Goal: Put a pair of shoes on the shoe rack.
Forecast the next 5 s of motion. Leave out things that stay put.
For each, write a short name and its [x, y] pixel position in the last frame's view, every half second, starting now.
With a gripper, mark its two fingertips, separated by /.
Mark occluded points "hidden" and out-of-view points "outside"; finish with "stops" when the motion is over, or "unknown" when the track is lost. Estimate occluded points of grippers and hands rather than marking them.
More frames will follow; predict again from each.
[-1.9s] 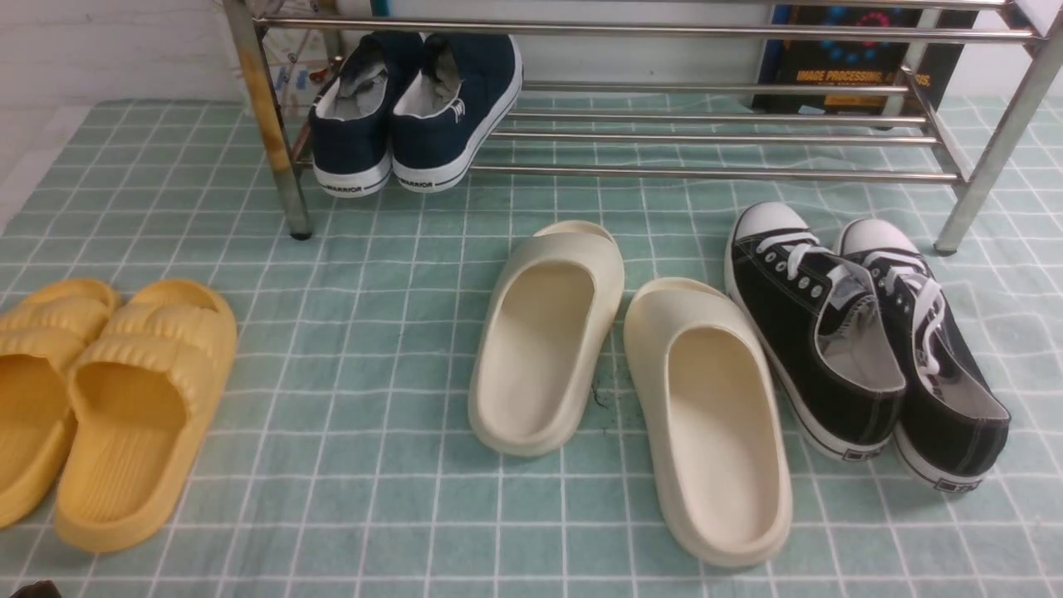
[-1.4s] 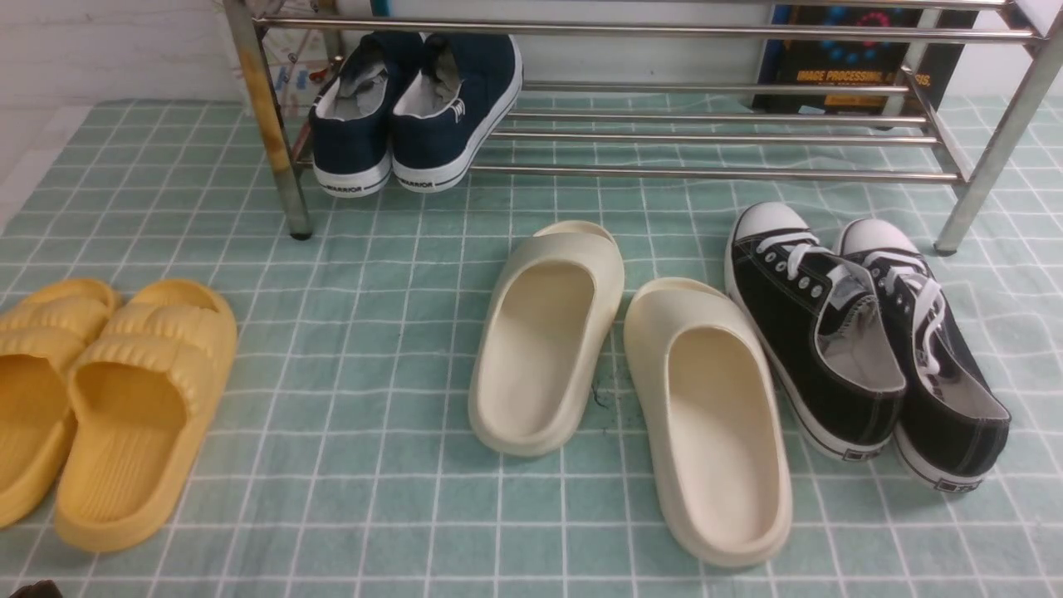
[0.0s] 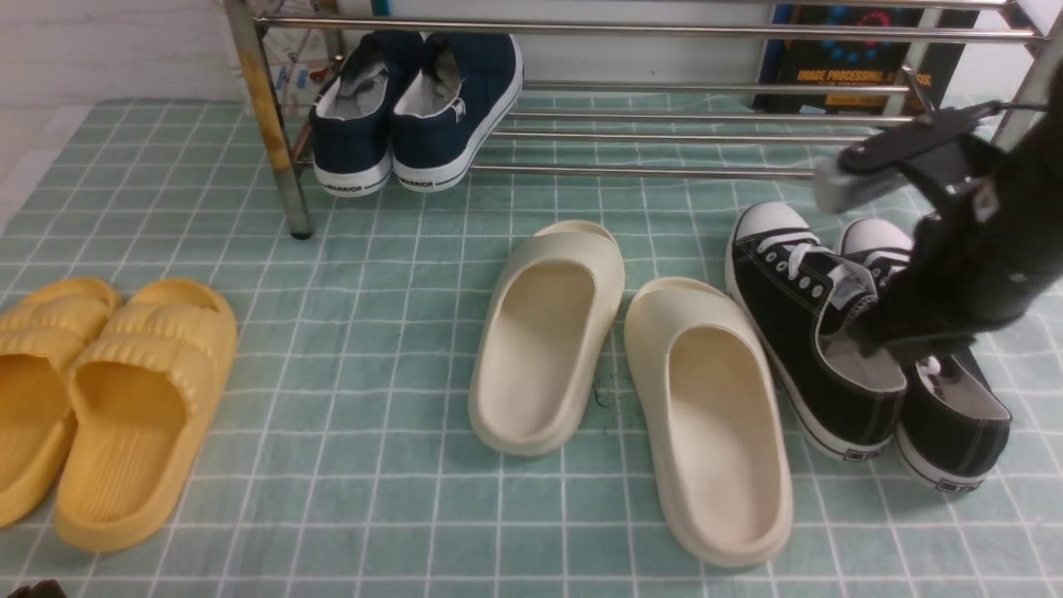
black canvas sneaker: [814, 329] [814, 329] [820, 286] [805, 259] [788, 233] [782, 190] [752, 131] [721, 115] [711, 121] stops
robot's right gripper: [892, 350]/[911, 341] [808, 410]/[841, 393] [829, 300]/[831, 299] [812, 239]/[815, 238] [808, 241]/[810, 240] [821, 201]/[823, 200] [773, 155]/[774, 153] [732, 137]/[737, 133] [796, 98]/[869, 59] [902, 292]/[974, 259] [902, 369]/[961, 359]

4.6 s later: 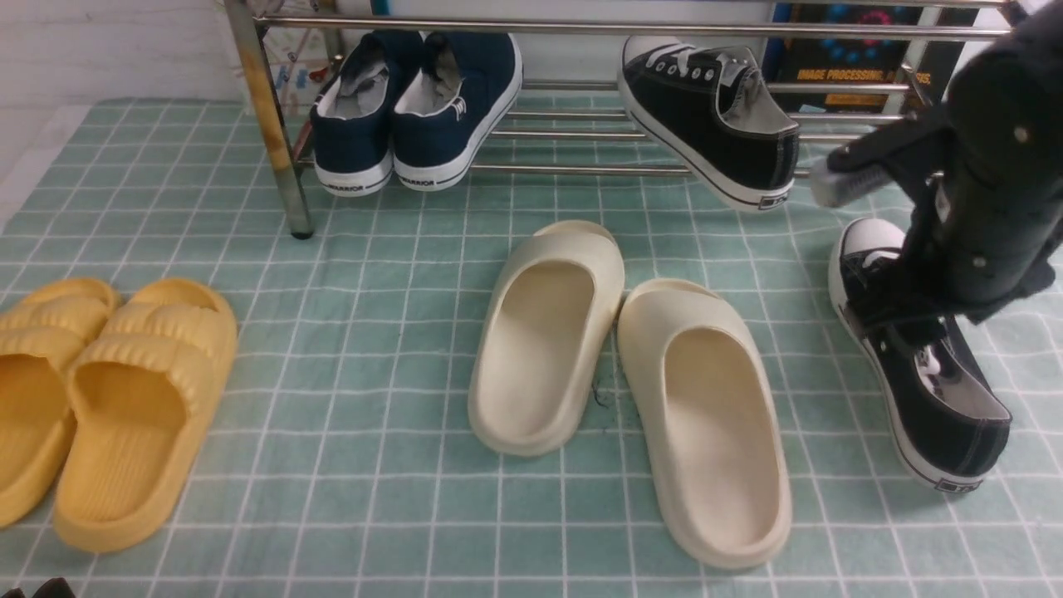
black canvas sneaker: [711, 121] [711, 121] [711, 121] [711, 121] [709, 121] [701, 121] [693, 121] stops
black canvas sneaker: [920, 354] [920, 354] [919, 321] [920, 163] [852, 146] [824, 136] [801, 129] [794, 133] [794, 131] [792, 122] [791, 117]
robot's right gripper: [894, 340]/[960, 311] [889, 384]/[945, 373] [896, 401]/[915, 396] [903, 223]/[924, 216] [831, 196]/[848, 189] [778, 169]/[793, 163] [777, 161]/[791, 153] [786, 99]/[840, 73] [855, 198]/[856, 198] [789, 181]/[789, 181] [816, 168]/[851, 154]

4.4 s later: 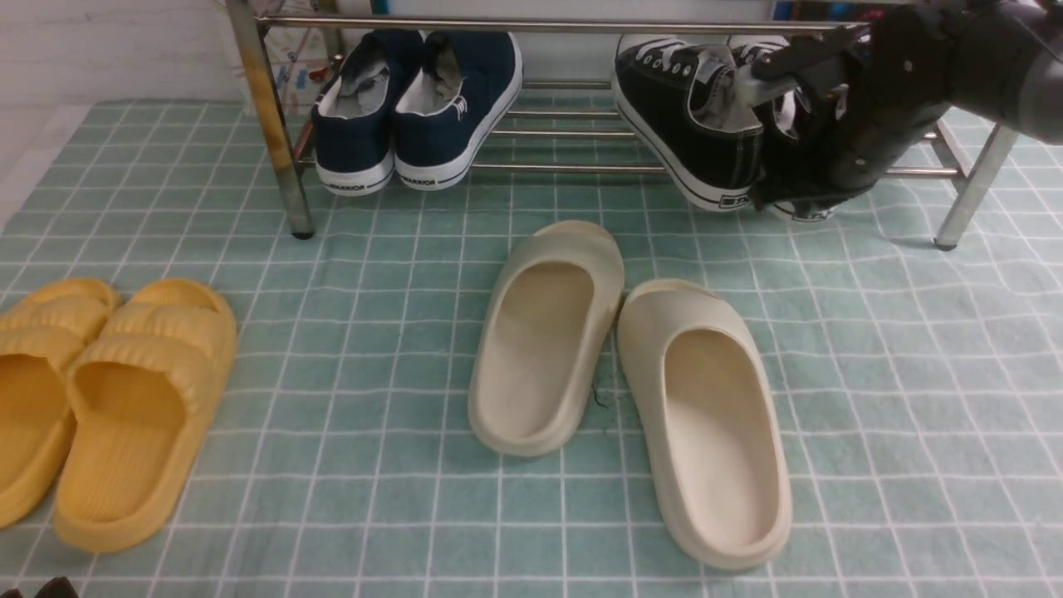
robot's right gripper: [800, 204]/[800, 204] [803, 165]/[830, 153] [947, 58]/[968, 52] outside outside outside outside outside stops

